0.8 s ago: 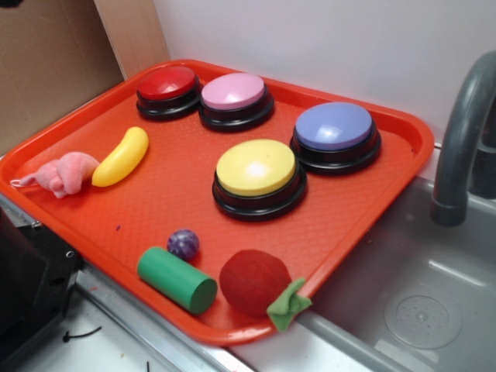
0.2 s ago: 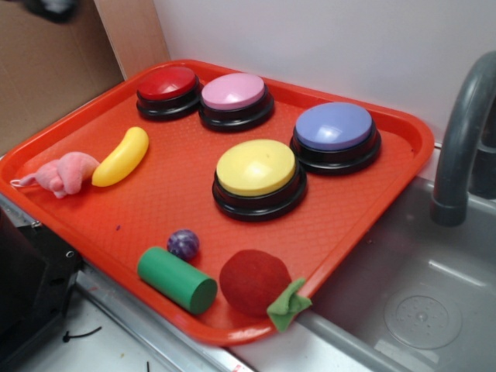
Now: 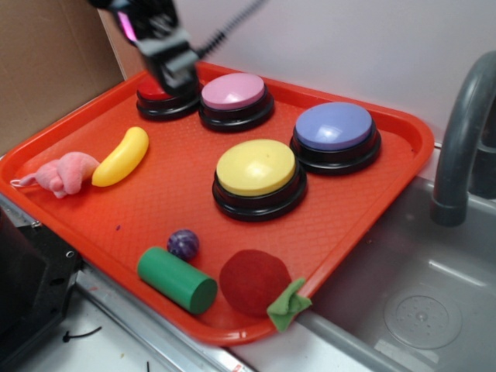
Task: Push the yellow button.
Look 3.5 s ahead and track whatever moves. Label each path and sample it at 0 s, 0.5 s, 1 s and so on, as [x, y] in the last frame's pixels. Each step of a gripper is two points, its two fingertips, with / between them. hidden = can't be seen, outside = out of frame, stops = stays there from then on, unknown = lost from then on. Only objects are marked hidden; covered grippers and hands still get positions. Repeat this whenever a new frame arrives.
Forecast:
robot's right gripper: [156, 47]/[186, 81] [247, 104]/[273, 140] [254, 141]/[279, 175] [249, 148]/[274, 183] [233, 122]/[259, 157] [223, 106]/[248, 140] [206, 84]/[233, 116] [187, 60]/[215, 90]

